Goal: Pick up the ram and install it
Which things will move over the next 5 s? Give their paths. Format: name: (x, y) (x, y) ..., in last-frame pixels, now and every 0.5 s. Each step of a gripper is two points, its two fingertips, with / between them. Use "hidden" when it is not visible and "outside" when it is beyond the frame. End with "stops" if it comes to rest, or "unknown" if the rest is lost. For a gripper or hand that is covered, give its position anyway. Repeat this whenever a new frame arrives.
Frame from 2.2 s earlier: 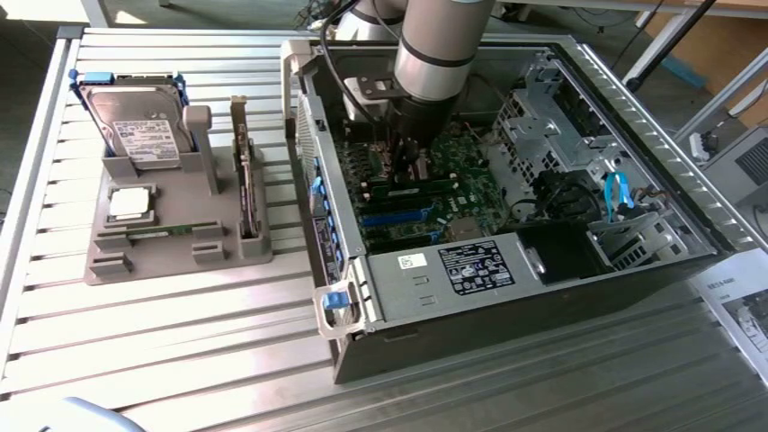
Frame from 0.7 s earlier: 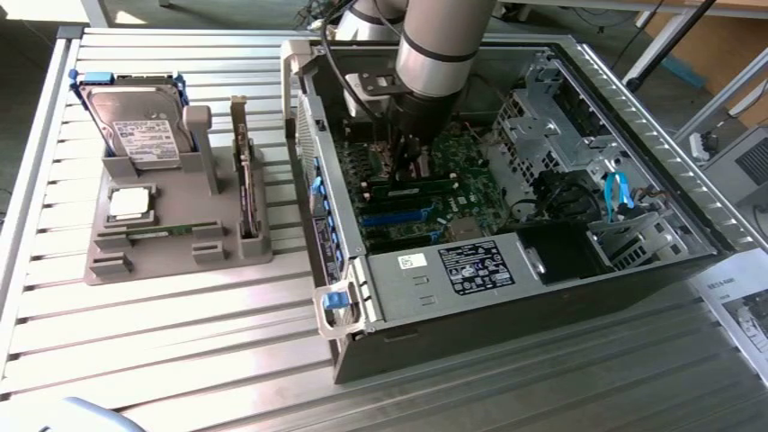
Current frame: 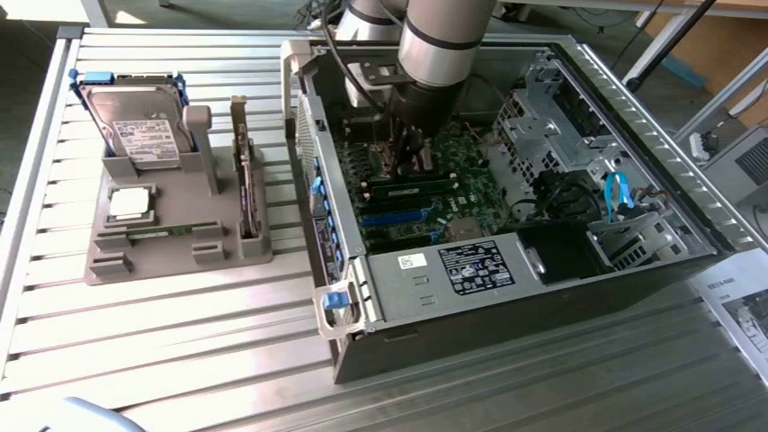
black robot gripper: (402, 176)/(401, 172) (402, 176)/(401, 172) (400, 176)/(399, 171) (392, 175)/(391, 170) (386, 175)/(385, 171) (384, 176)/(383, 171) (383, 177)/(381, 172) stops

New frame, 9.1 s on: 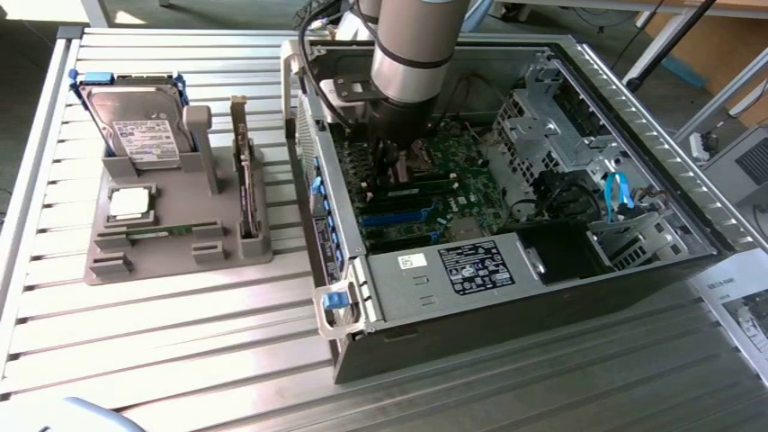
black robot gripper: (380, 187)/(379, 182) (381, 184)/(380, 179) (382, 180)/(380, 175) (382, 176)/(381, 172) (383, 173)/(382, 168) (384, 170)/(383, 165) (385, 167)/(384, 162) (386, 164)/(385, 159) (387, 161)/(386, 157) (395, 160)/(393, 155) (403, 160)/(402, 155)

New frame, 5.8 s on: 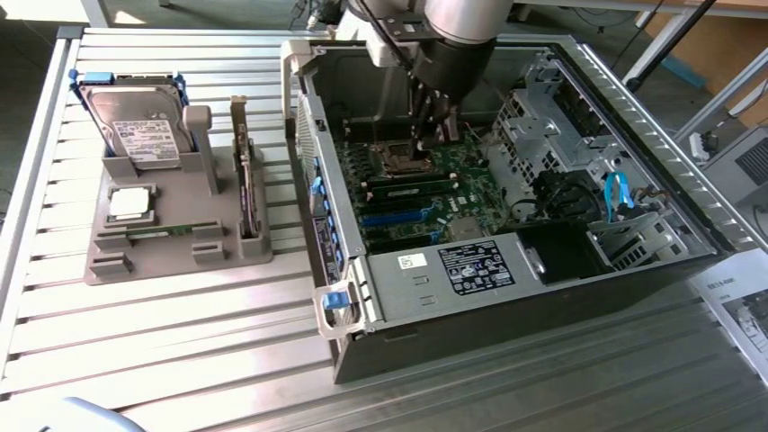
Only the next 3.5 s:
black robot gripper: (418, 158)/(416, 154) (424, 158)/(422, 154) (430, 158)/(428, 154) (432, 155)/(431, 150) (434, 150)/(433, 145) (436, 145)/(435, 141) (438, 141)/(437, 136) (439, 138)/(438, 133)

